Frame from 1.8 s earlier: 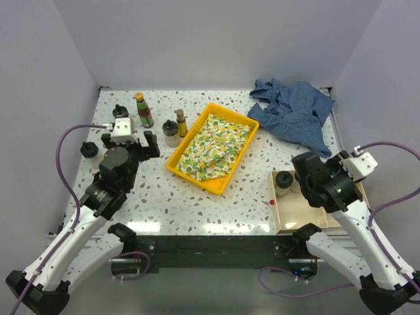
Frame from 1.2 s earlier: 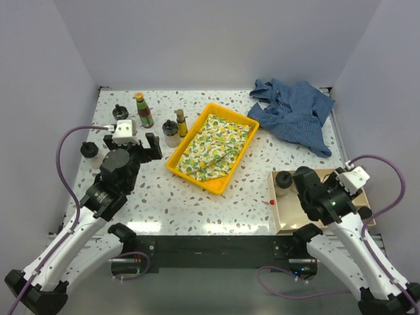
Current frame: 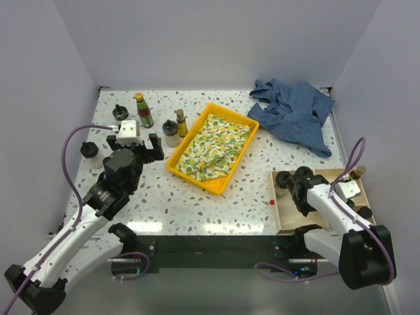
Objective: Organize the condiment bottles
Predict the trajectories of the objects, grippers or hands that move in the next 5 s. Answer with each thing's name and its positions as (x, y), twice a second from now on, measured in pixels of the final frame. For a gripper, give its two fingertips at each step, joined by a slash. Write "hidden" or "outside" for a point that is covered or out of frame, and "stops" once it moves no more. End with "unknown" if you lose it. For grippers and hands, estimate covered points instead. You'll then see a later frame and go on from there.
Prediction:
small yellow-label bottle: (181, 123) (181, 123) (181, 123) (181, 123) (181, 123) (181, 123) (181, 123) (181, 123) (181, 123) (183, 123) (199, 115)
small spice jar with black cap: (345, 210) (345, 215) (343, 218) hidden hidden hidden (343, 219) stops
robot's left gripper: (133, 139)/(160, 138) (132, 139)/(159, 137) (132, 139)/(159, 138) (129, 138)/(156, 137) (127, 138)/(154, 136) stops
robot's right gripper: (348, 199)/(353, 209) (348, 195)/(356, 213) (347, 179)/(355, 199) (323, 134)/(337, 153) (275, 122)/(299, 127) (213, 121)/(226, 119) (177, 115)/(188, 111) (171, 112)/(182, 107) (171, 111)/(182, 106) (176, 112)/(181, 109) (189, 104)/(195, 101)

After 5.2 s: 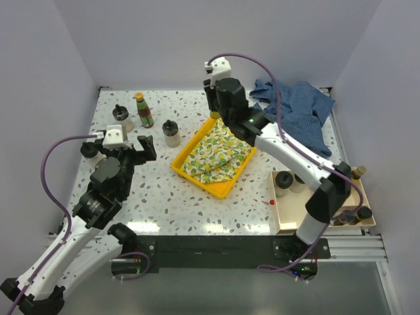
small yellow-label bottle: (214, 107) (280, 123) hidden hidden hidden hidden hidden hidden (336, 175) hidden hidden
robot's left gripper: (124, 137)/(152, 135) (125, 137)/(152, 136) (126, 137)/(154, 136) (129, 137)/(156, 137) (130, 138)/(157, 137) (130, 138)/(157, 137) (130, 138)/(157, 137) (129, 137)/(156, 137) (130, 138)/(157, 137) (156, 129)/(179, 131) (162, 128)/(184, 130)
robot's right gripper: (212, 92)/(219, 89) (287, 107)/(296, 108) (334, 132)/(342, 135) (351, 152)/(358, 157) (346, 157)/(353, 161) (344, 157)/(350, 161) (342, 160)/(348, 165) (341, 146)/(355, 156) (287, 124)/(309, 129) (267, 136)/(290, 135) (273, 145)/(296, 141)

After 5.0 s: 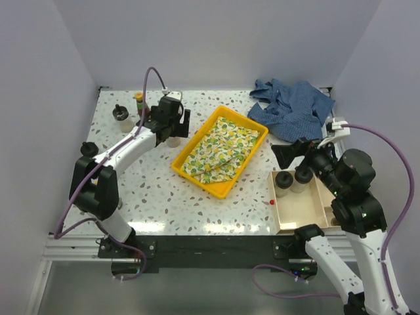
clear shaker with black lid: (171, 133) (171, 133) (171, 133) (172, 133) (208, 119) (254, 180) (279, 195) hidden hidden hidden hidden
robot's left gripper: (162, 128)/(184, 130) (160, 131)/(178, 134) (162, 130)/(179, 133) (164, 127)/(179, 130) (193, 110)/(210, 116) (243, 167)/(256, 181) (268, 182)/(280, 197) (286, 183)/(297, 198) (302, 181)/(312, 197) stops
robot's right gripper: (273, 145)/(296, 141) (275, 150)/(299, 146) (277, 151)/(300, 147) (279, 152)/(304, 147) (286, 153)/(312, 145) (324, 170)/(355, 157) (333, 173)/(364, 160) (335, 177)/(366, 163) (337, 178)/(367, 165) (341, 184)/(371, 169) (341, 184)/(371, 169)

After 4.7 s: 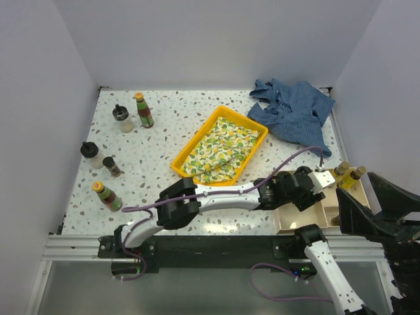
green-label sauce bottle with yellow cap: (108, 197) (108, 197) (108, 197) (108, 197) (108, 197) (108, 197) (108, 197) (111, 196) (120, 194) (132, 191) (152, 174)
robot's left gripper: (303, 184)/(312, 199) (303, 182)/(314, 200) (302, 167)/(319, 189) (187, 136)/(215, 136) (108, 165)/(127, 149) (96, 165)/(112, 146) (73, 181)/(86, 157) (87, 194)/(101, 176) (96, 192)/(102, 184) (117, 182)/(126, 177) (141, 170)/(150, 170)
robot's right gripper: (341, 184)/(371, 169) (341, 184)/(370, 169) (340, 188)/(368, 171) (316, 176)/(341, 162) (303, 170)/(326, 158) (303, 170)/(326, 158) (299, 169)/(322, 157) (298, 169)/(322, 157) (298, 169)/(322, 157) (295, 168)/(318, 157) (293, 168)/(316, 157)

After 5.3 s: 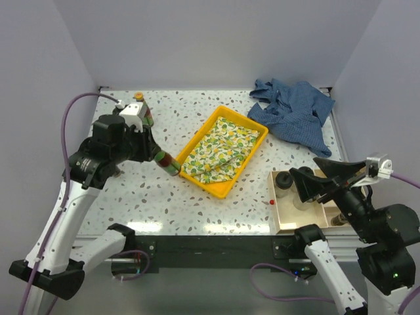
green-label sauce bottle with yellow cap: (163, 159) (226, 171) (249, 179) (256, 181) (257, 181) (257, 180) (257, 180) (257, 180) (258, 180) (262, 172) (280, 137)
robot's left gripper: (152, 147)/(161, 149) (223, 156)/(231, 162) (255, 169)/(261, 176) (254, 163)/(268, 177) (247, 148)/(267, 164) (187, 128)/(210, 139) (182, 138)/(204, 151) (179, 137)/(202, 150) stops
robot's right gripper: (292, 166)/(314, 156) (299, 164)/(324, 155) (307, 165)/(332, 157) (306, 165)/(333, 157) (294, 157)/(319, 152) (271, 153)/(287, 154) (252, 162)/(269, 160) (254, 166)/(269, 164) (255, 170)/(268, 167) (258, 160)/(267, 158) (284, 121)/(294, 122)

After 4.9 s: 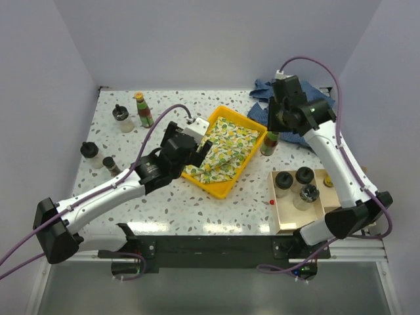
green-label sauce bottle with yellow cap: (271, 138) (321, 131) (337, 152) (334, 171) (334, 177) (345, 187) (344, 187) (343, 188) stops
robot's left gripper: (177, 136)/(200, 148) (176, 136)/(199, 148) (177, 136)/(200, 149) (177, 136)/(200, 149) (179, 137)/(201, 150) (180, 138)/(203, 152) (182, 139)/(203, 153) (182, 139)/(203, 153) (180, 138)/(202, 151) (176, 137)/(200, 150) (163, 132)/(186, 138)
robot's right gripper: (273, 126)/(282, 126) (325, 116)/(335, 118) (348, 133)/(359, 136) (337, 155)/(347, 158) (337, 161)/(347, 164) (353, 170)/(362, 176) (354, 173)/(363, 179) (354, 172)/(361, 179) (355, 170)/(366, 180) (357, 152)/(379, 171) (301, 121)/(327, 128)

